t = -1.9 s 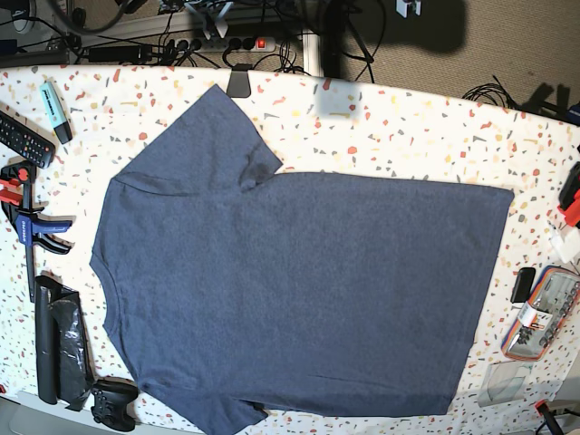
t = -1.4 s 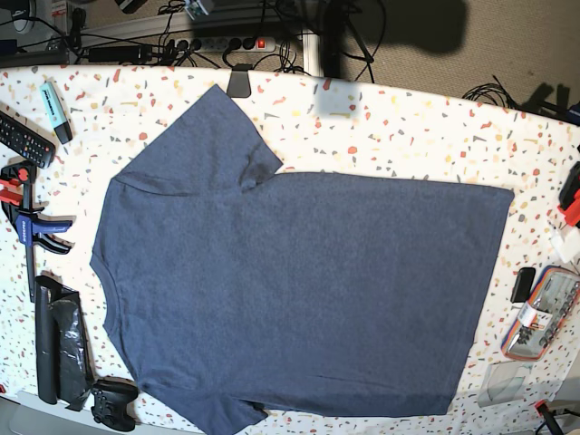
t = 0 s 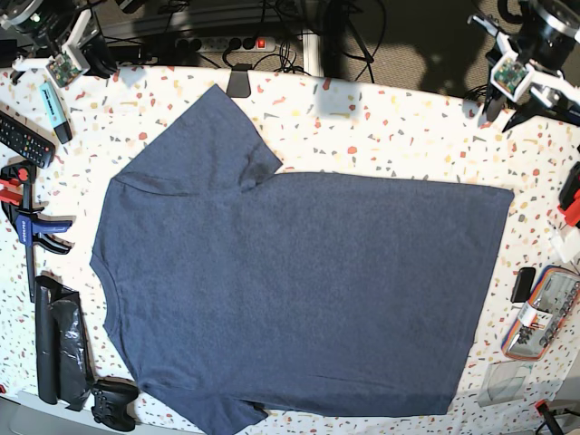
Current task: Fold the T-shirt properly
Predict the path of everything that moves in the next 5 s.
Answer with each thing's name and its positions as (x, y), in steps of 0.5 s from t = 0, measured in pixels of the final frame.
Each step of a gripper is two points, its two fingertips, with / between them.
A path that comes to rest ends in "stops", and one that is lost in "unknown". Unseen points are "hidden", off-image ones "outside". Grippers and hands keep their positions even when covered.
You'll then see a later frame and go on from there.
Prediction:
blue T-shirt: (283, 275) (283, 275) (283, 275) (282, 277) (282, 277) (282, 277) (282, 277) (282, 277) (282, 278) (282, 278) (281, 252)
robot's left gripper: (506, 125)/(491, 113) (532, 169)/(521, 157) (506, 200)/(496, 188) (491, 196)/(486, 183) (493, 205)/(489, 194) (487, 198)/(487, 197) (486, 198)/(485, 197) (486, 198)/(485, 197) (486, 198)/(485, 196) (486, 197)/(486, 196) (497, 167)/(496, 166)
robot's right gripper: (125, 69)/(122, 72) (134, 57)/(110, 80) (130, 87)/(106, 110) (128, 83)/(104, 106) (131, 88)/(106, 110) (133, 92)/(108, 115) (153, 90)/(131, 118) (175, 109)/(159, 136) (174, 151)/(157, 176) (165, 154)/(164, 155) (137, 127)/(137, 128)

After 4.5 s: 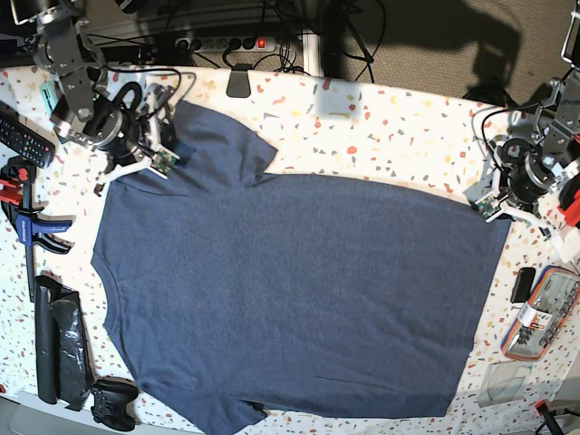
blue T-shirt: (282, 278) (281, 252) (283, 221) (283, 224) (285, 245) (285, 246) (285, 247) (285, 247) (285, 244) (285, 230) (278, 209)
robot's left gripper: (486, 197)/(486, 196) (497, 167)/(496, 166) (519, 120)/(518, 119) (523, 145)/(522, 143) (510, 189)/(509, 188) (501, 201)/(500, 201) (520, 212)/(506, 200) (518, 219)/(510, 215) (470, 201)/(469, 200) (459, 155)/(458, 155) (450, 120)/(449, 119)
robot's right gripper: (165, 154)/(164, 155) (137, 127)/(137, 128) (136, 71)/(136, 72) (128, 107)/(127, 108) (125, 178)/(124, 179) (143, 192)/(142, 193) (149, 183)/(135, 199) (109, 207)/(108, 208) (134, 190)/(134, 191) (137, 153)/(136, 153) (101, 115)/(101, 116)

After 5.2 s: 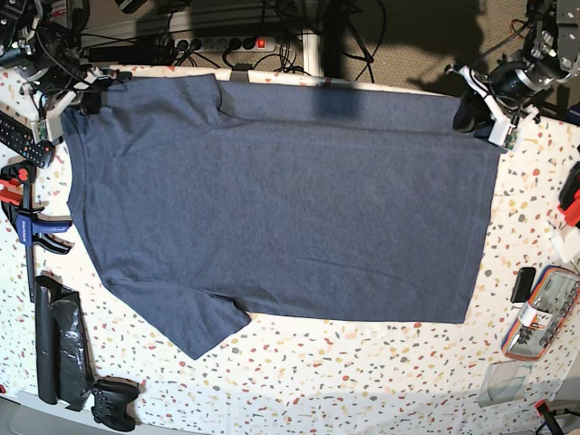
robot's left gripper: (459, 125)/(459, 125) (497, 235)/(488, 231) (487, 308)/(475, 306) (490, 291)/(478, 292) (459, 288)/(451, 288) (460, 285)/(458, 285) (458, 280)/(457, 280) stops
robot's right gripper: (95, 120)/(95, 120) (89, 187)/(73, 191) (93, 197)/(73, 202) (95, 187)/(75, 192) (95, 184)/(76, 189) (92, 235)/(71, 240) (137, 305)/(119, 310) (115, 290)/(98, 293) (103, 271)/(87, 275) (114, 258)/(97, 260) (105, 266)/(104, 267)

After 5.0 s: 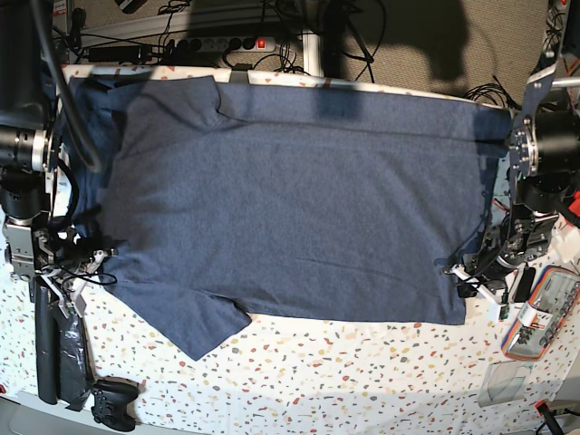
blue T-shirt: (275, 200) (274, 208) (274, 216) (273, 217) (272, 178) (265, 168) (270, 167) stops
robot's left gripper: (459, 280)/(457, 280) (455, 283)/(454, 283) (457, 312)/(456, 312) (464, 285)/(463, 285) (492, 249)/(491, 248) (483, 207)/(482, 207) (495, 200)/(494, 200) (512, 207)/(490, 204) stops
robot's right gripper: (105, 266)/(104, 267) (107, 281)/(106, 282) (105, 313)/(104, 313) (109, 285)/(108, 285) (64, 238)/(63, 238) (55, 190)/(54, 190) (63, 171)/(55, 173) (89, 258)/(69, 262) (166, 277)/(146, 283) (175, 265)/(159, 268) (163, 265)/(162, 265)

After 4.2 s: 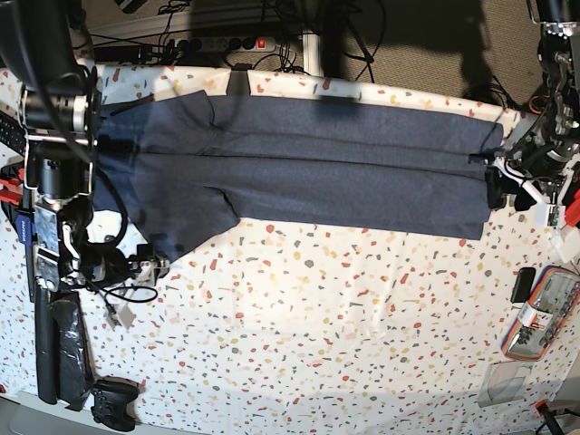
blue T-shirt: (272, 167) (273, 166) (274, 165) (275, 164) (277, 163) (277, 162) (277, 162) (277, 162) (277, 162) (277, 162) (308, 164)
robot's left gripper: (512, 206)/(490, 203) (512, 206)/(490, 203) (512, 206)/(490, 203) (512, 206)/(490, 203) (512, 206)/(490, 203) (512, 205)/(490, 202) (514, 191)/(498, 192) (493, 168)/(484, 172) (476, 176)/(467, 180) (470, 176)/(469, 176) (505, 190)/(504, 190)
robot's right gripper: (171, 278)/(152, 282) (169, 263)/(166, 264) (160, 280)/(159, 280) (205, 240)/(204, 241) (235, 168)/(234, 169) (251, 154)/(231, 174) (258, 154)/(238, 175) stops

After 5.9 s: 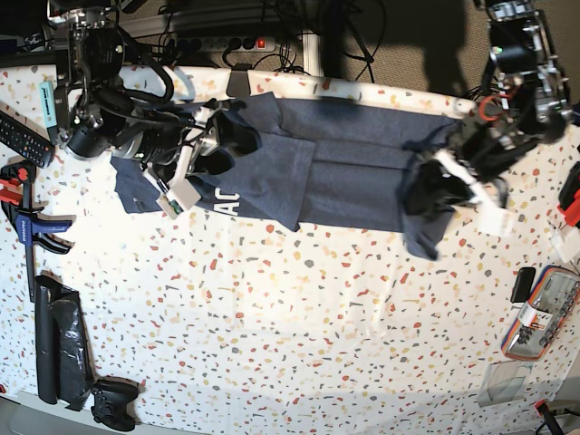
blue T-shirt: (288, 163) (274, 163) stops
robot's left gripper: (409, 205)/(407, 205) (317, 179)/(315, 177) (282, 185)/(260, 170) (331, 158)/(311, 143) (276, 88)/(261, 69) (357, 180)/(336, 167) (369, 172)/(347, 159) (336, 190)/(313, 178) (274, 240)/(251, 226) (378, 265)/(355, 260) (456, 219)/(436, 215)
robot's right gripper: (257, 153)/(237, 174) (257, 152)/(236, 174) (257, 152)/(236, 174) (256, 159)/(235, 181) (254, 159)/(234, 181) (143, 203)/(119, 214) (136, 210)/(113, 220) (136, 210)/(113, 220) (136, 210)/(113, 220) (114, 186)/(91, 195) (107, 165)/(91, 166)

